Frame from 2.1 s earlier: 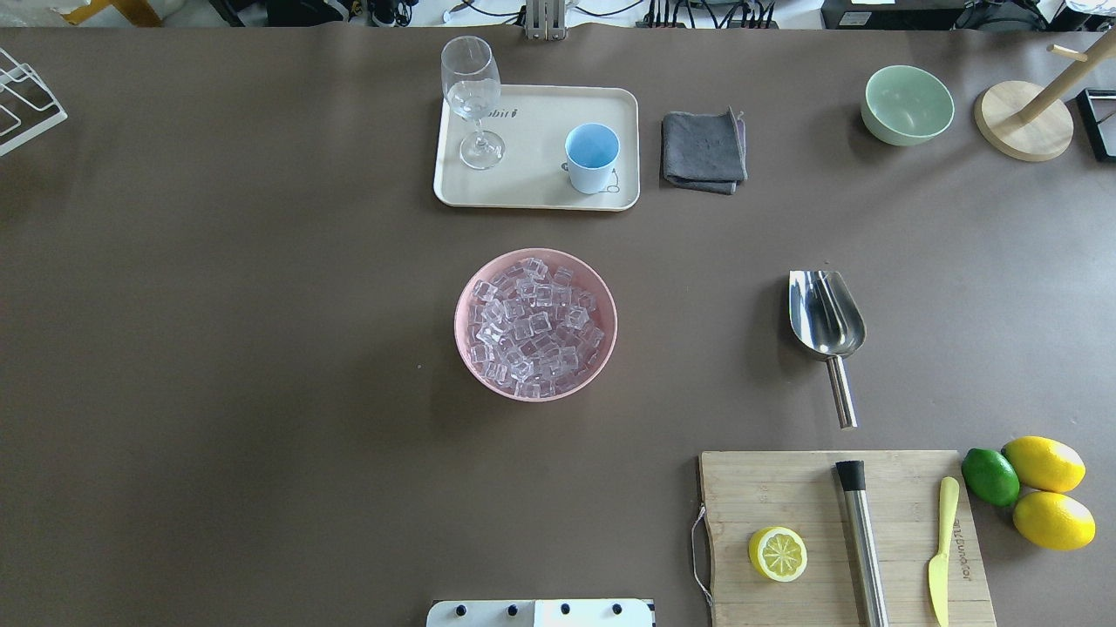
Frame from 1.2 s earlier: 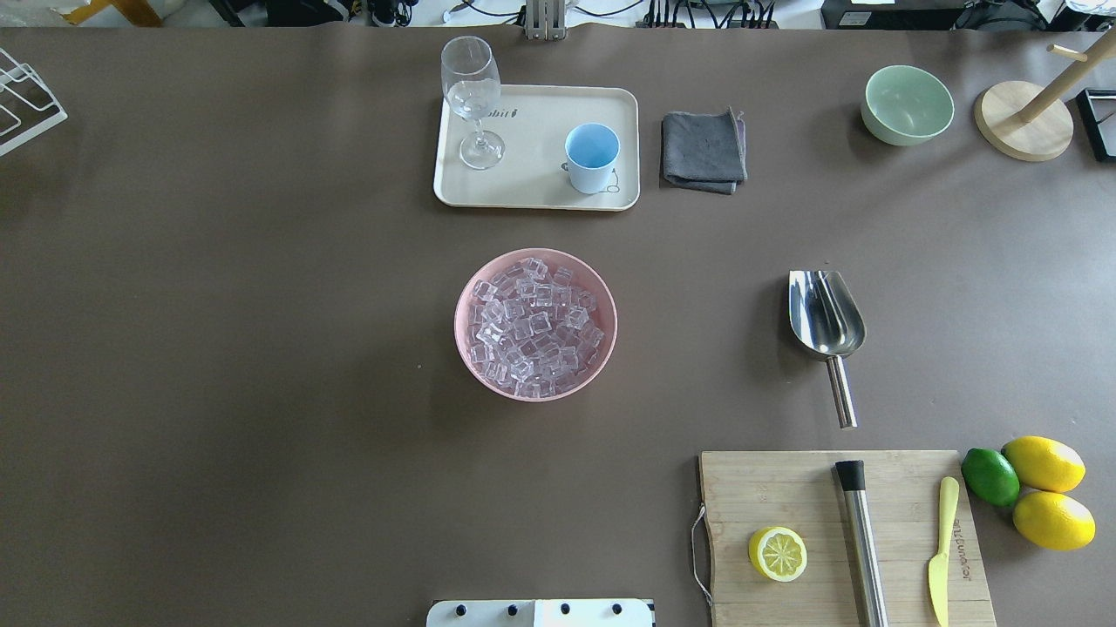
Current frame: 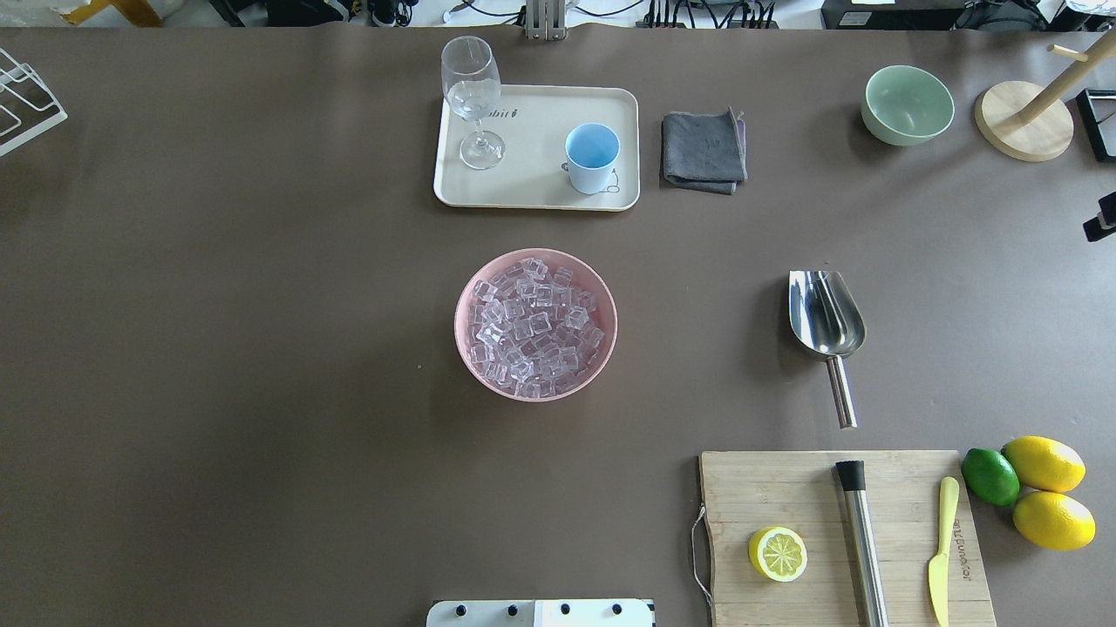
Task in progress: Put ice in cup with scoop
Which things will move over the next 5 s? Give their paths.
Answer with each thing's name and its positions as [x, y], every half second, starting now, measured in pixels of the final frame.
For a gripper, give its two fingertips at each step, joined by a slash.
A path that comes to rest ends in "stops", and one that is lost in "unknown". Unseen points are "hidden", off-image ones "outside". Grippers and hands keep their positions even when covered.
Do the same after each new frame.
metal scoop: [830, 331] [830, 331] [830, 331] [830, 331] [830, 331] [830, 331] [830, 331] [830, 330] [832, 316] [840, 269] [862, 234]
robot's left gripper: outside outside outside outside/[1, 290] [88, 284]/[121, 315] [211, 300]/[233, 349] [288, 295]/[297, 354] [343, 310]/[345, 371] [372, 302]/[369, 363] [374, 302]/[366, 364] [393, 282]/[387, 343]
robot's right gripper: outside [972, 271]/[1046, 269] [846, 341]/[918, 339] [809, 383]/[878, 383] [810, 399]/[878, 400] [811, 406]/[871, 409] [818, 409]/[856, 411] [820, 409]/[849, 411] [826, 410]/[841, 410] [835, 379]/[850, 377] [914, 296]/[928, 289]

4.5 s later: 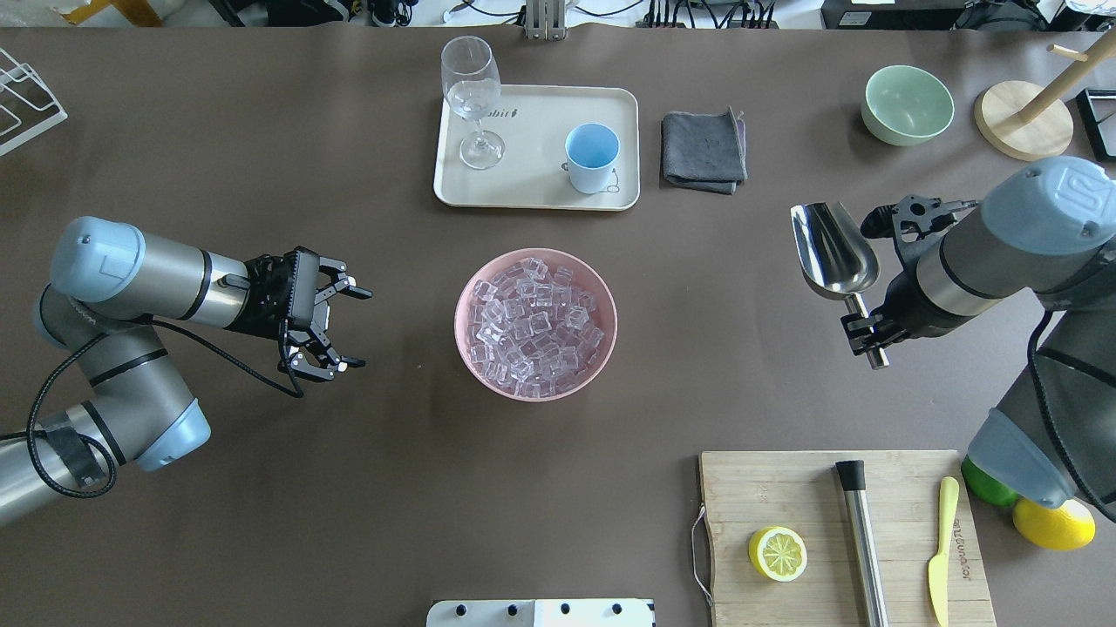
metal scoop: [840, 266] [863, 232] [881, 203] [869, 207] [844, 232] [834, 235] [789, 254] [753, 272] [719, 291] [685, 309] [644, 313]
robot's left gripper: [374, 302]/[366, 364] [394, 281]/[388, 342] [417, 290]/[409, 352] [435, 299]/[427, 361] [445, 302]/[437, 363] [448, 306]/[441, 366] stops
robot's right gripper: [837, 375]/[852, 373] [918, 293]/[932, 286] [938, 278]/[951, 267] [951, 269]/[960, 255] [943, 269]/[950, 252] [939, 269]/[945, 252] [907, 273]/[911, 255] [824, 313]/[825, 294] [793, 334]/[795, 314] [751, 324]/[755, 305] [724, 320]/[729, 302]

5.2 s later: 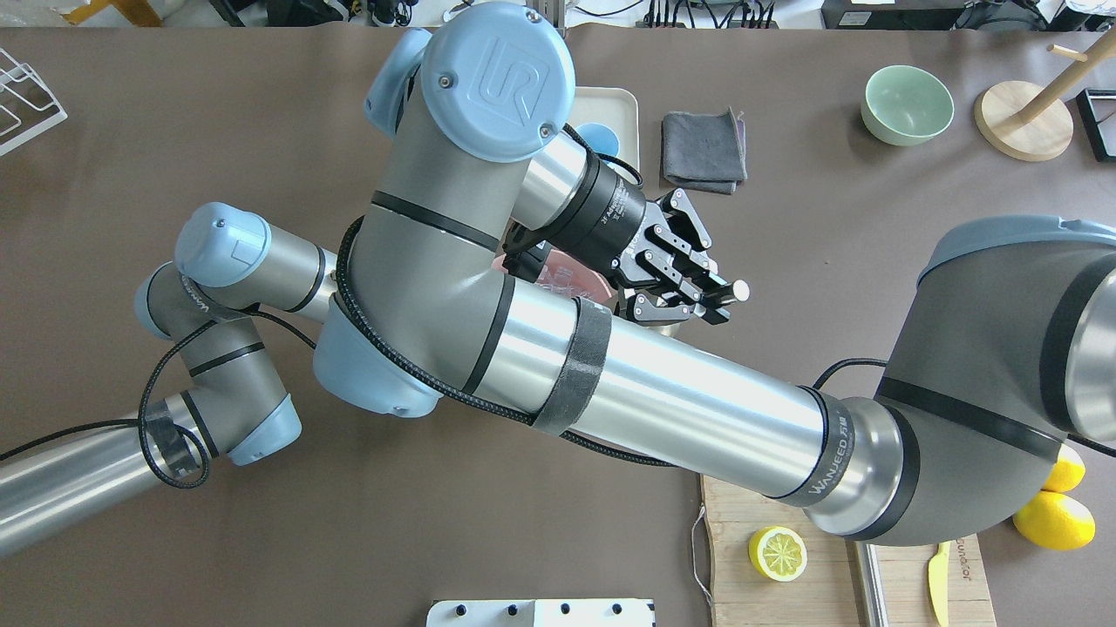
metal scoop: [642, 313] [625, 325] [626, 324] [628, 323] [610, 329] [599, 332] hidden hidden hidden [584, 341] [582, 345]
robot's right gripper: [714, 328]/[718, 309] [696, 332]/[700, 314] [695, 326]/[698, 308] [701, 316]/[704, 299] [684, 324]/[687, 306] [674, 329]/[677, 312] [678, 336]/[680, 319] [682, 337]/[684, 321] [687, 339]/[687, 323] [679, 338]/[679, 322] [677, 344]/[676, 328]

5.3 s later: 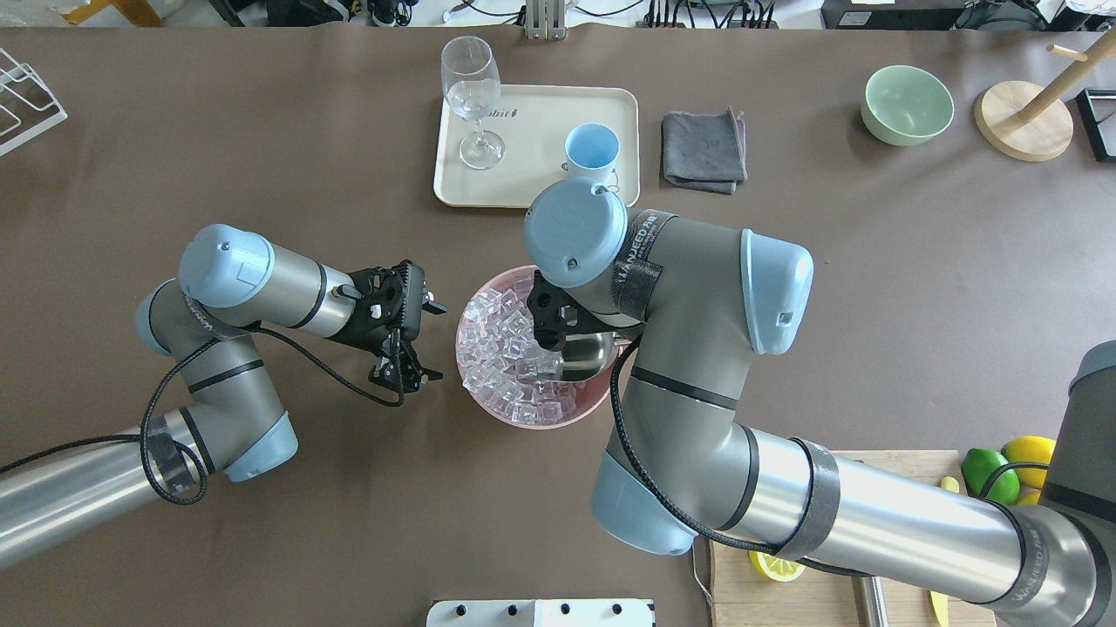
metal scoop: [579, 352] [576, 352] [574, 344] [569, 336] [562, 330] [558, 324] [558, 318] [563, 309] [566, 299] [577, 273] [596, 238]
robot's right gripper: [669, 347]/[668, 332] [663, 348]/[661, 332] [664, 337]/[661, 322] [662, 325]/[660, 310] [652, 330]/[650, 315] [647, 330]/[645, 315] [647, 324]/[645, 309] [654, 319]/[652, 304] [655, 309]/[652, 295] [667, 293]/[666, 279] [676, 283]/[679, 269]

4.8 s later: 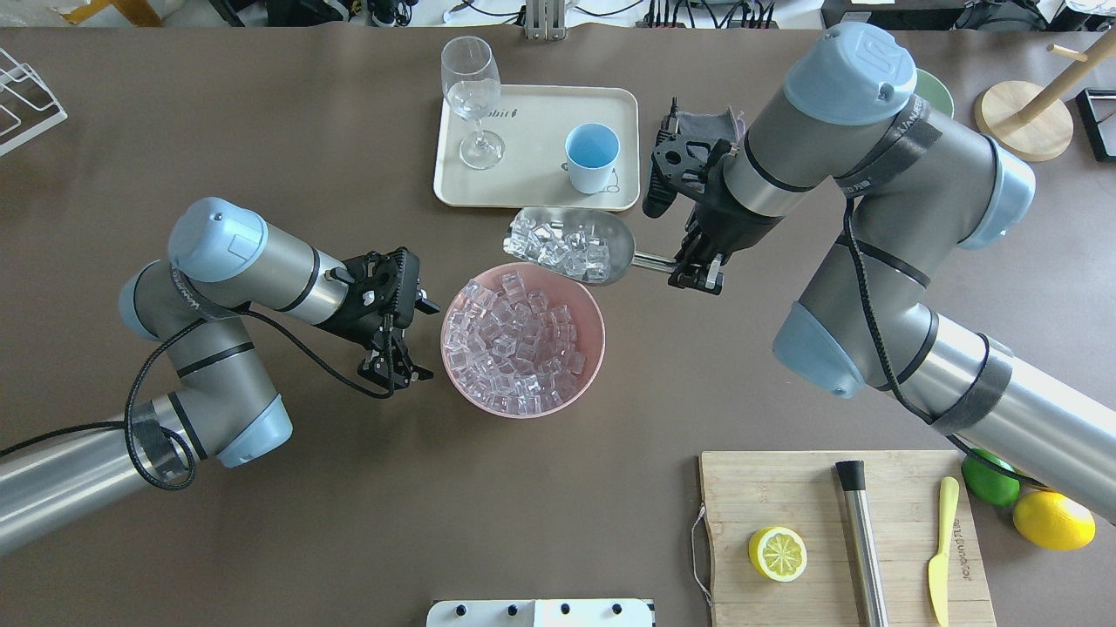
metal scoop: [589, 249] [604, 223] [624, 183] [645, 142] [646, 134] [640, 135] hidden hidden [635, 178] stops
robot's left gripper: [439, 317]/[431, 376] [432, 316]/[424, 375] [393, 310]/[386, 367] [328, 310]/[326, 365] [258, 318]/[264, 371] [167, 309]/[184, 360] [59, 291]/[89, 340] outside/[1, 324] outside outside outside
robot's right gripper: [673, 287]/[673, 273] [687, 265]/[691, 252] [708, 233]/[717, 223] [690, 194]/[703, 186] [685, 187]/[699, 180] [680, 196]/[695, 189] [676, 219]/[691, 211] [684, 228]/[699, 220] [683, 220]/[697, 211] [688, 222]/[703, 213] [695, 224]/[709, 215]

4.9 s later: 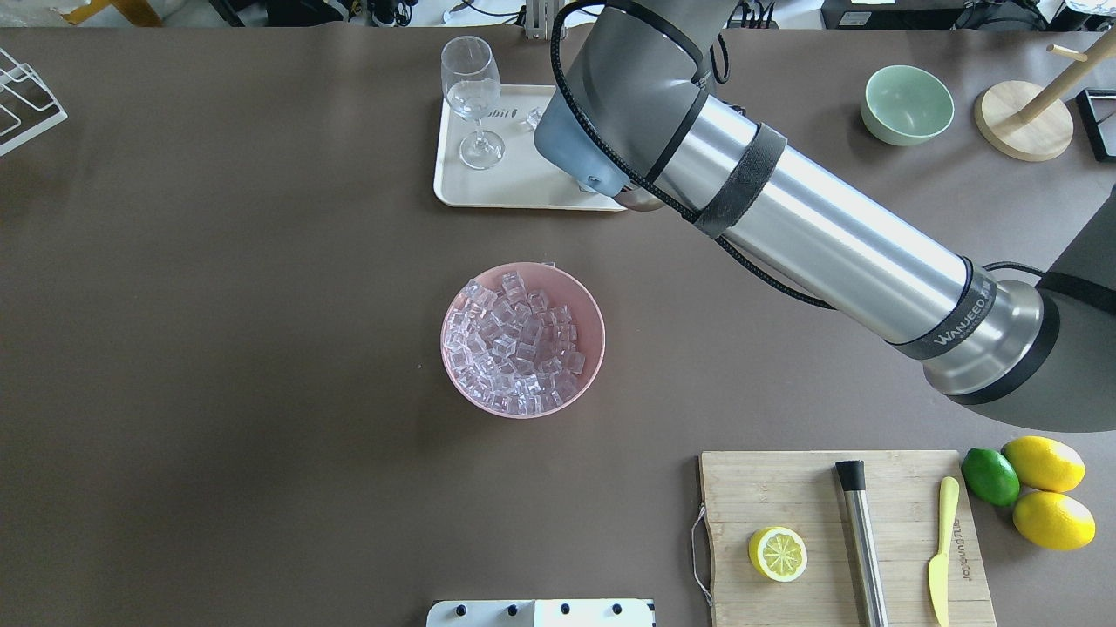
metal scoop: [638, 179] [672, 178] [763, 197] [820, 214] [828, 281] [821, 311] [810, 324] stops
robot's right gripper: [693, 224]/[707, 215] [728, 226]/[742, 217] [807, 273]/[824, 267] [830, 303]/[848, 302] [825, 353]/[842, 354] [816, 392]/[832, 393] [809, 403]/[825, 403] [805, 403]/[820, 404] [803, 406]/[819, 407] [786, 406]/[836, 406] [783, 394]/[850, 394]

